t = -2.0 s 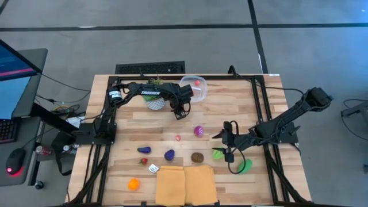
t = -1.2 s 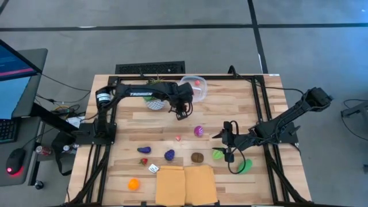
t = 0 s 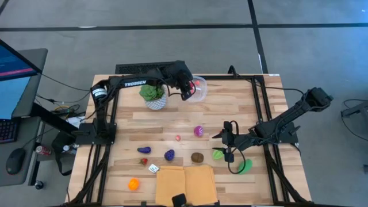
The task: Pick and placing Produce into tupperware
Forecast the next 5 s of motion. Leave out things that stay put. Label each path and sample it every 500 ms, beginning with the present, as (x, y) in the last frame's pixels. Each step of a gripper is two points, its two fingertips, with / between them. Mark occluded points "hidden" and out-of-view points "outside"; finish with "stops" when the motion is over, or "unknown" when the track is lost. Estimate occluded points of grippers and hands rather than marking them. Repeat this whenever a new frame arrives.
robot's left gripper: (191, 84)/(192, 88) (191, 82)/(193, 86) (193, 82)/(194, 86) (196, 86)/(197, 90) (192, 88)/(194, 91) (190, 86)/(192, 91) (191, 84)/(194, 90) (189, 97)/(190, 104) (176, 103)/(177, 111) (153, 104)/(154, 114) (147, 110)/(148, 120)
robot's right gripper: (213, 148)/(212, 138) (212, 146)/(212, 136) (212, 146)/(212, 136) (212, 146)/(212, 136) (212, 146)/(213, 135) (212, 146)/(213, 135) (212, 146)/(213, 135) (216, 141)/(218, 131) (222, 137)/(225, 127) stops

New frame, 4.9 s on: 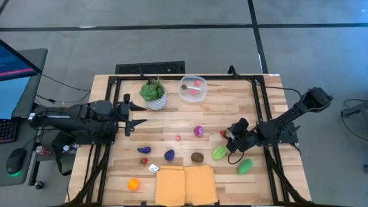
robot's left gripper: (147, 109)/(148, 119) (149, 112)/(150, 121) (149, 115)/(150, 123) (150, 117)/(151, 126) stops

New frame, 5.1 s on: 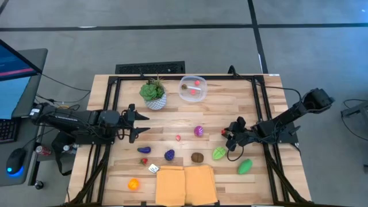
red strawberry: (224, 132) (221, 127) (217, 122) (213, 117) (210, 93) (210, 83) (205, 83) (198, 84) (196, 86) stops
robot's right gripper: (222, 135)/(224, 129) (221, 135)/(224, 129) (218, 133)/(221, 128) (210, 119)/(213, 113) (207, 95)/(211, 90) (208, 85)/(212, 79) (201, 84)/(204, 78) (193, 86)/(196, 81) (193, 87)/(196, 82) (194, 88)/(197, 84) (194, 90)/(197, 85)

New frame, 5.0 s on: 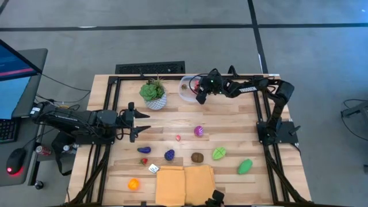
robot's right gripper: (194, 90)/(197, 85) (194, 91)/(197, 85) (194, 91)/(197, 85) (197, 88)/(200, 82) (211, 104)/(212, 97) (221, 118)/(222, 111) (221, 132)/(221, 124) (219, 140)/(219, 132) (222, 149)/(221, 141) (234, 155)/(234, 147) (245, 164)/(245, 158)

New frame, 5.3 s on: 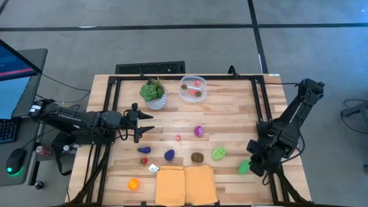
robot's right gripper: (249, 164)/(251, 159) (248, 166)/(249, 161) (252, 168)/(251, 163) (249, 166)/(248, 161) (246, 172)/(242, 160) (248, 173)/(242, 162) (249, 174)/(244, 162) (248, 173)/(243, 161) stops

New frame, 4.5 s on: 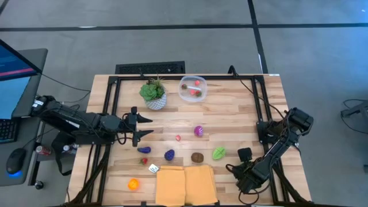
green toy cucumber: (245, 167) hidden hidden (236, 161) (229, 147) (222, 131) (216, 113) (208, 98) (201, 87) (198, 84) (196, 81)
robot's right gripper: (248, 172)/(244, 161) (247, 171)/(245, 161) (247, 171)/(245, 161) (236, 165)/(237, 155) (225, 151)/(228, 140) (216, 132)/(222, 123) (212, 113)/(220, 107) (203, 98)/(211, 91) (194, 90)/(201, 83) (192, 89)/(198, 82) (191, 85)/(196, 79)

